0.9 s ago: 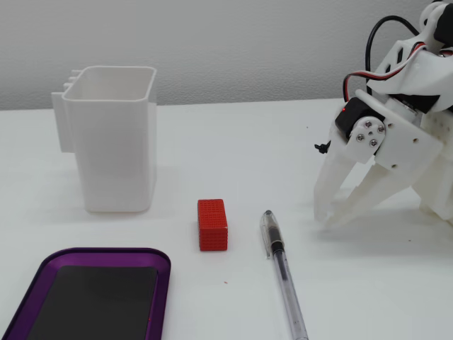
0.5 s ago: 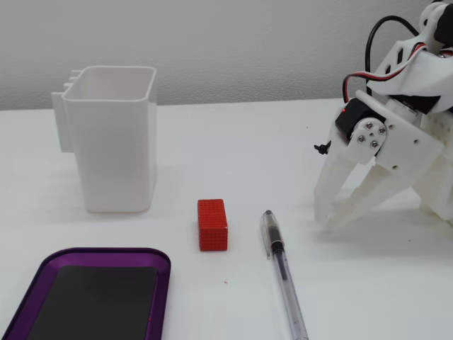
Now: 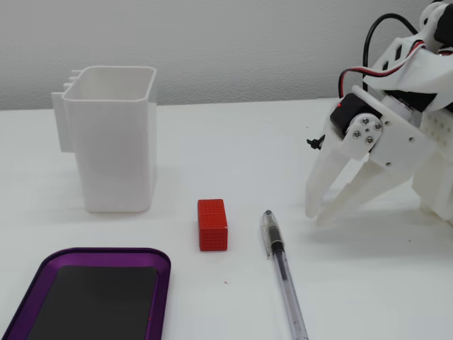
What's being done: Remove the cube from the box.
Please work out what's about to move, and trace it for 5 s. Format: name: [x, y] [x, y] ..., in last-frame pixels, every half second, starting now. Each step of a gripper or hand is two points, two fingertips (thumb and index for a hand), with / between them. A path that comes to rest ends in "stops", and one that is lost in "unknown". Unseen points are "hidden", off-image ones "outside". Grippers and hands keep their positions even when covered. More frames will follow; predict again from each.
red block: [212, 225] [212, 225] [212, 225] [212, 225] [153, 275] [113, 309] stops
white robot gripper: [310, 216]/[318, 225] [280, 168]/[299, 183] [295, 208]/[317, 219] [305, 226]/[325, 235] [307, 227]/[326, 237] [307, 227]/[326, 237] [293, 193]/[310, 205] [270, 137]/[285, 152] [168, 185]/[226, 202] [66, 264]/[144, 278] [75, 296]/[146, 304]
human hand: outside outside outside [218, 241]/[189, 205] [156, 298]/[126, 229] outside outside outside outside outside outside

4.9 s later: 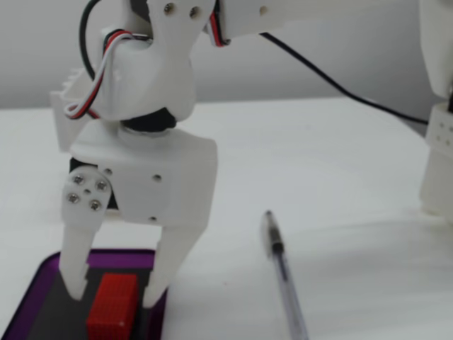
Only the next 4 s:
red block: [113, 309] [109, 310] [115, 310] [130, 309] [189, 190] [246, 126] [264, 234] [247, 257] [246, 262]
purple tray with black lining: [92, 299] [89, 300] [89, 300] [89, 300] [97, 298] [103, 297] stops
white robot gripper: [76, 297]/[148, 305] [69, 290]/[136, 300] [91, 303]/[146, 310] [105, 302]/[154, 306] [163, 181]/[213, 179] [220, 116]/[269, 111] [244, 225]/[284, 226] [232, 243]/[270, 253] [233, 244]/[268, 256]

